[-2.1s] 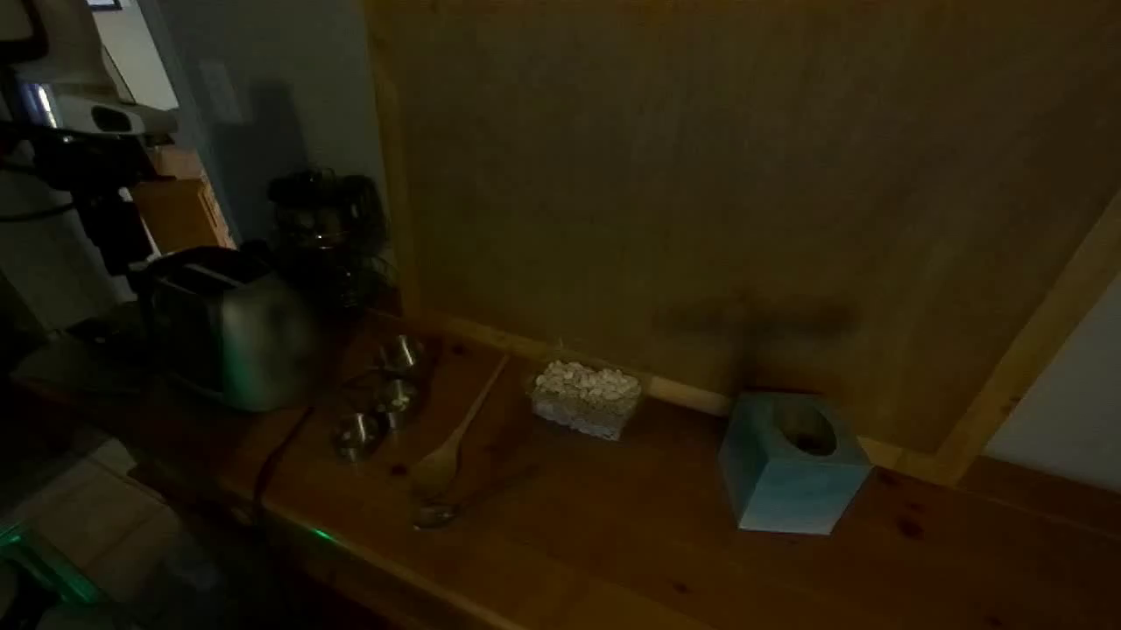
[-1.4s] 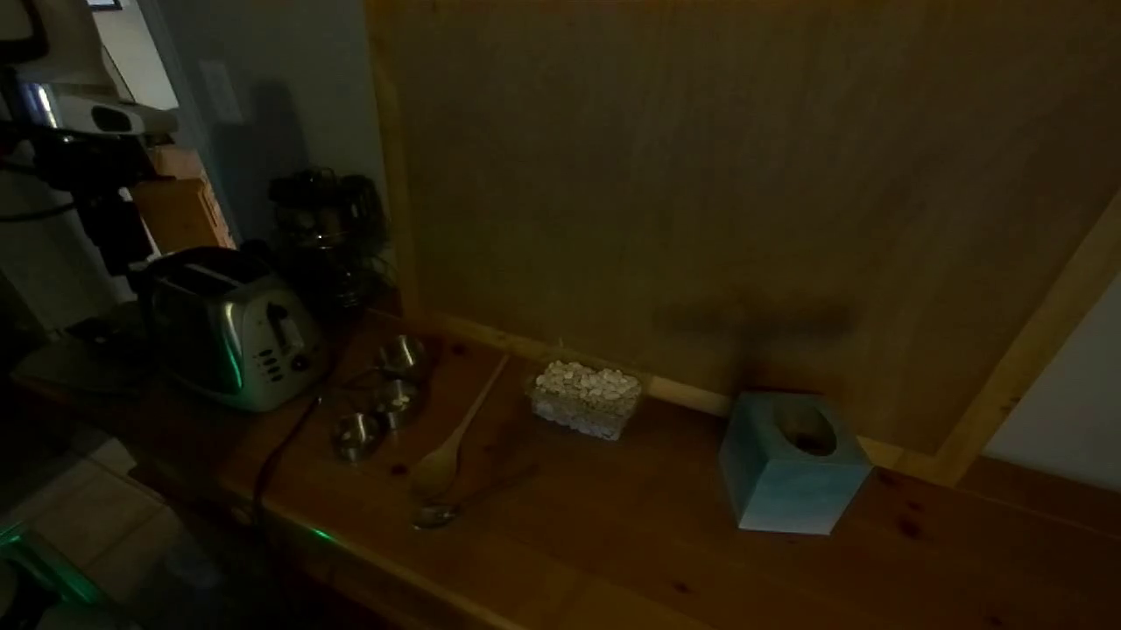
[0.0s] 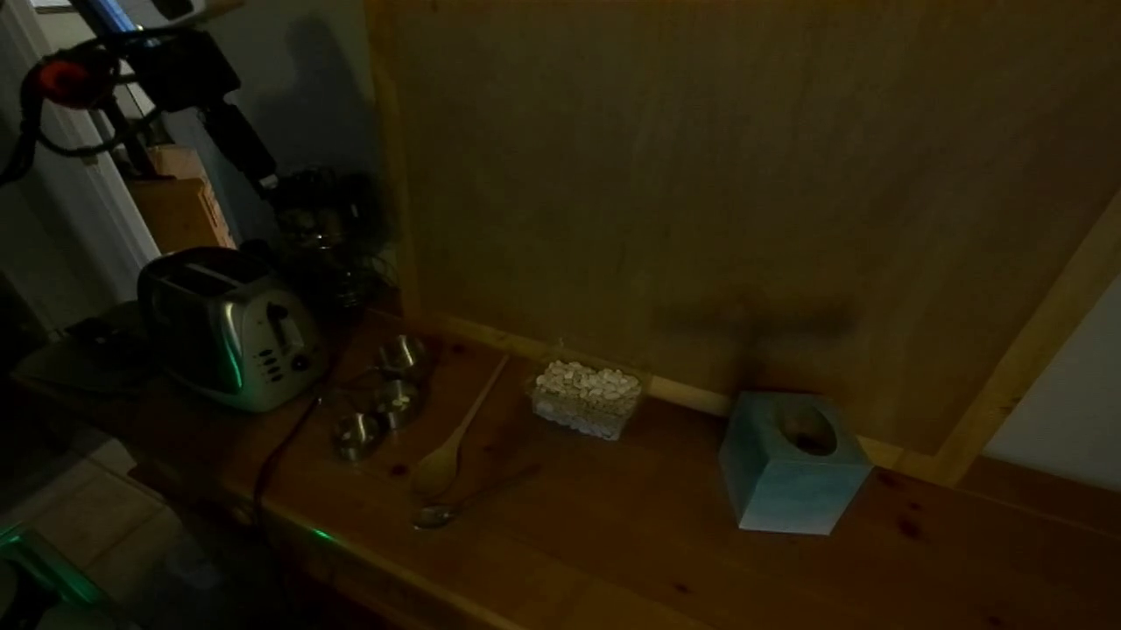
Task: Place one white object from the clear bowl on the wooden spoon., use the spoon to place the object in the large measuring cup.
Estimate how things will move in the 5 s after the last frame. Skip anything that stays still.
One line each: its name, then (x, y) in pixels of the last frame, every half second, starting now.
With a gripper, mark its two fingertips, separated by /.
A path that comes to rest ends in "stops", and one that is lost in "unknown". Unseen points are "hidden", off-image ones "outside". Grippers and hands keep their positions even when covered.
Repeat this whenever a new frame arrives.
gripper: (290, 205)/(278, 196) (398, 224)/(372, 210) (442, 236)/(402, 224) (487, 261)/(436, 253) (520, 323)/(459, 315) (527, 318)/(465, 310) (553, 316)/(492, 305) (569, 323)/(509, 312) (604, 376)/(547, 361) (596, 396)/(543, 380) (588, 397)/(549, 383)

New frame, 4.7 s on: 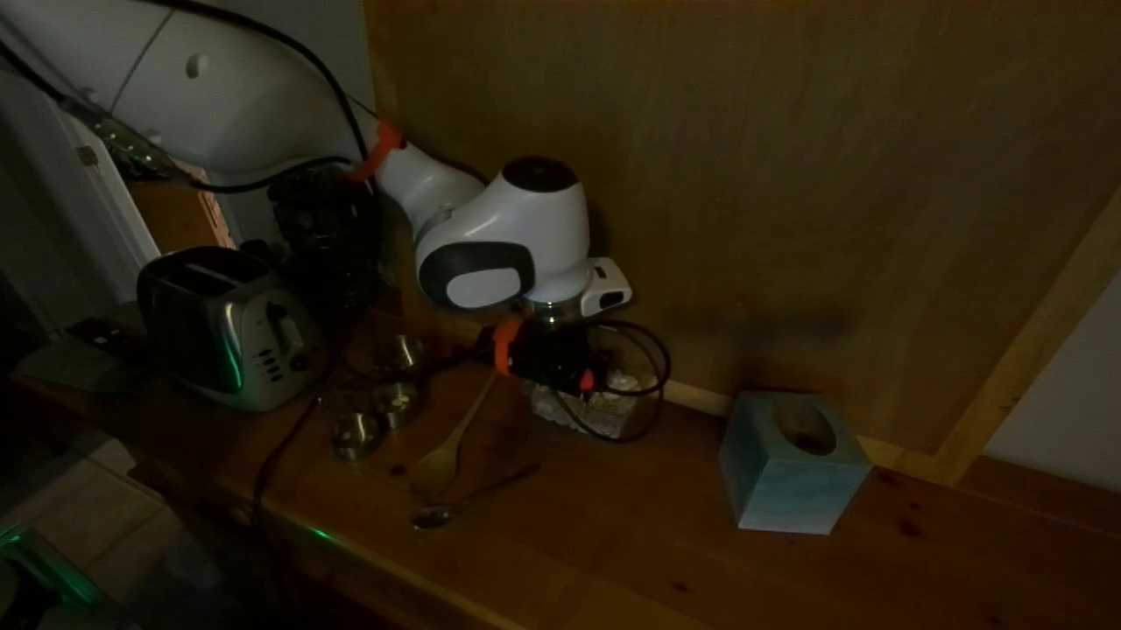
clear bowl of white pieces: (587, 396) (585, 396) (588, 396) (590, 394) (590, 395) (596, 398) (598, 401) (595, 405) (592, 409) (584, 421) (583, 422)
small white piece: hidden hidden hidden hidden hidden hidden hidden hidden (575, 404) (560, 401) (543, 389)
gripper: (588, 397)/(545, 382) (592, 398)/(553, 382) (588, 389)/(575, 384) (589, 384)/(586, 383) (607, 399)/(578, 388) (601, 395)/(590, 391) (599, 395)/(596, 394) (606, 380)/(603, 379) (587, 399)/(583, 398) (560, 403)/(556, 401) (551, 383)/(548, 381)

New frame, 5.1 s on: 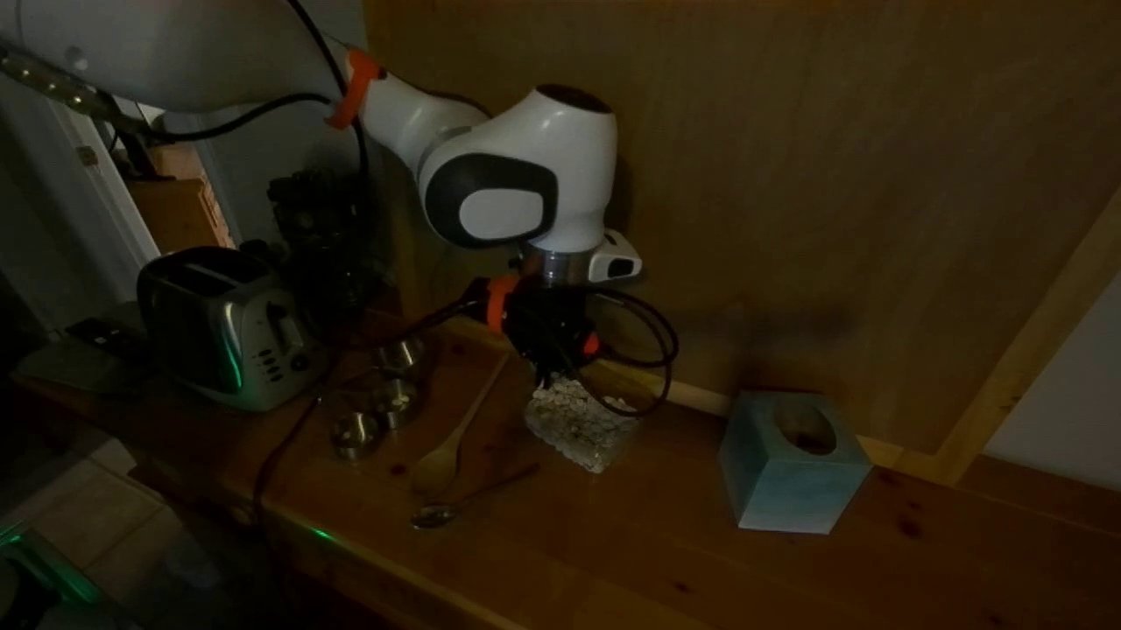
small white piece: (541, 387) (472, 428) (458, 440) (446, 445) (425, 451) (425, 458) (427, 469) (440, 473) stops
gripper: (548, 387)/(544, 385) (481, 429)/(477, 427) (465, 441)/(461, 439) (460, 443)/(457, 440) (431, 450)/(427, 448) (429, 456)/(426, 454) (436, 464)/(432, 462) (446, 470)/(431, 464) (462, 465)/(415, 447) (449, 442)/(387, 424) (457, 419)/(395, 411)

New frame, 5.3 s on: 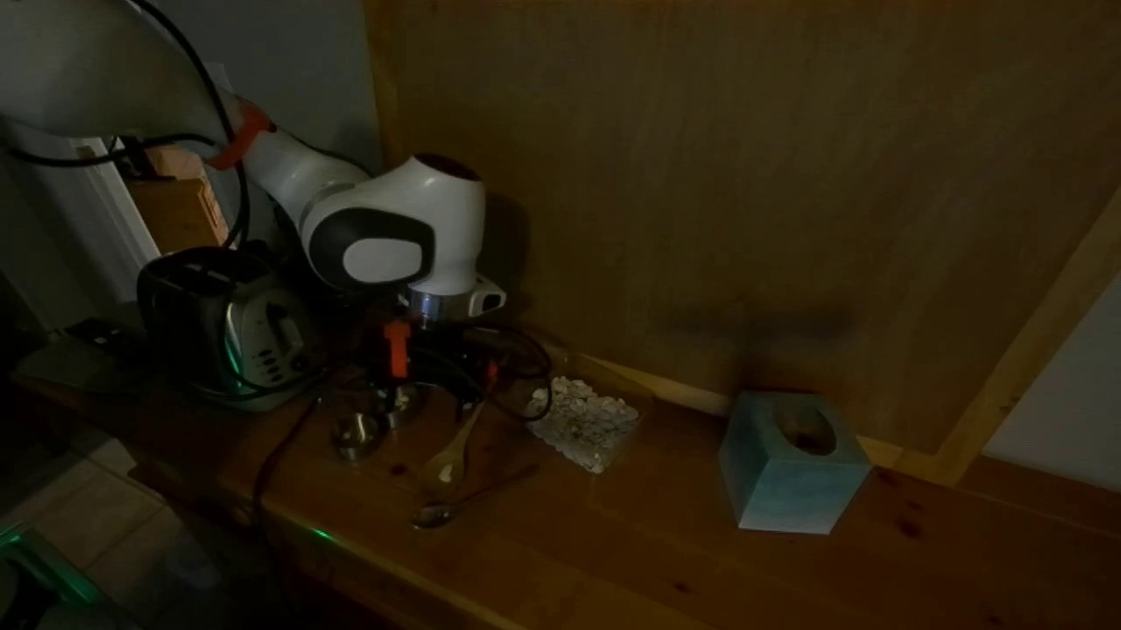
wooden spoon: (462, 436) (462, 436) (462, 436) (462, 436) (462, 436) (465, 435) (469, 433) (469, 427) (453, 408) (433, 389) (414, 372)
small white piece: (445, 474) (445, 474) (445, 474) (445, 474) (445, 474) (447, 475) (454, 476) (462, 472) (447, 455) (433, 438) (420, 422)
gripper: (457, 419)/(395, 410) (456, 411)/(395, 406) (474, 391)/(414, 388) (490, 395)/(433, 390) (493, 400)/(451, 397) (490, 401)/(465, 400) (484, 402)/(476, 401) (483, 398)/(474, 397) (463, 384)/(454, 383) (437, 362)/(427, 362) (419, 355)/(409, 354)

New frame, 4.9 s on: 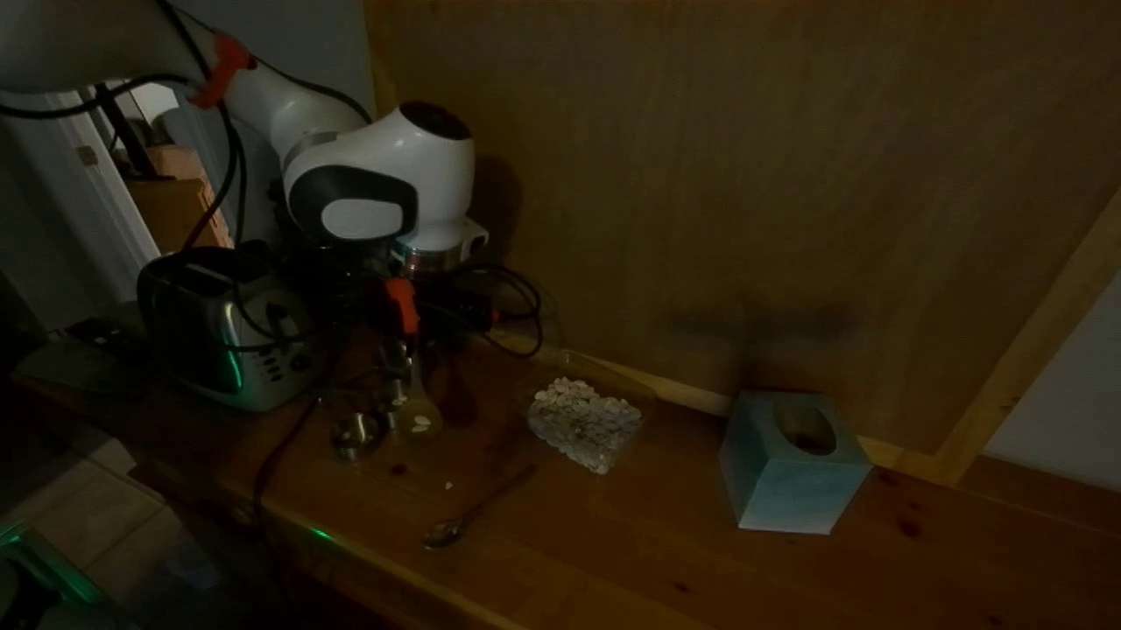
wooden spoon: (415, 373) (404, 365) (398, 353) (392, 349) (379, 335) (365, 318) (352, 302) (354, 299) (362, 295) (369, 292) (370, 286)
small white piece: (420, 423) (417, 416) (413, 401) (408, 395) (399, 378) (390, 358) (382, 340) (383, 334) (392, 331) (402, 334) (401, 333)
gripper: (421, 355)/(412, 355) (404, 343)/(394, 343) (393, 324)/(383, 325) (385, 321)/(376, 322) (358, 299)/(350, 301) (339, 279)/(331, 282) (324, 267)/(316, 271) (323, 260)/(316, 264) (335, 257)/(327, 260) (348, 249)/(340, 253) (352, 245)/(344, 247)

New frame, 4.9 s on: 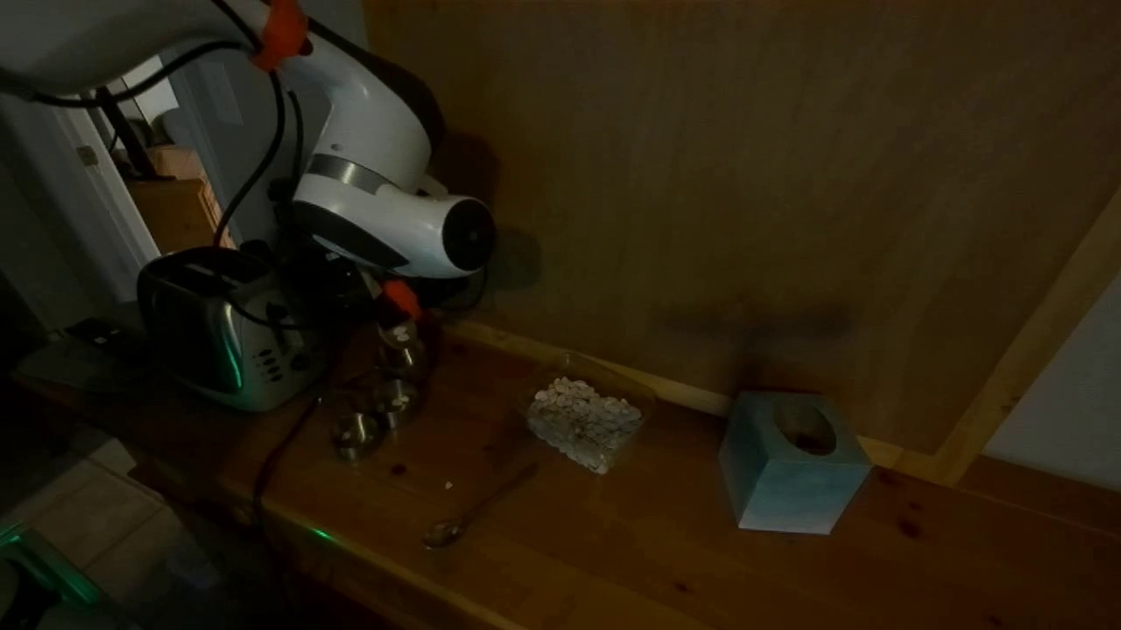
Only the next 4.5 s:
wooden spoon: (370, 287) (372, 280) (371, 274) (369, 269) (367, 264) stops
gripper: (350, 245)/(342, 248) (355, 244)/(346, 247) (352, 240)/(344, 242) (348, 234)/(340, 236) (354, 227)/(345, 229) (355, 223)/(347, 225) stops

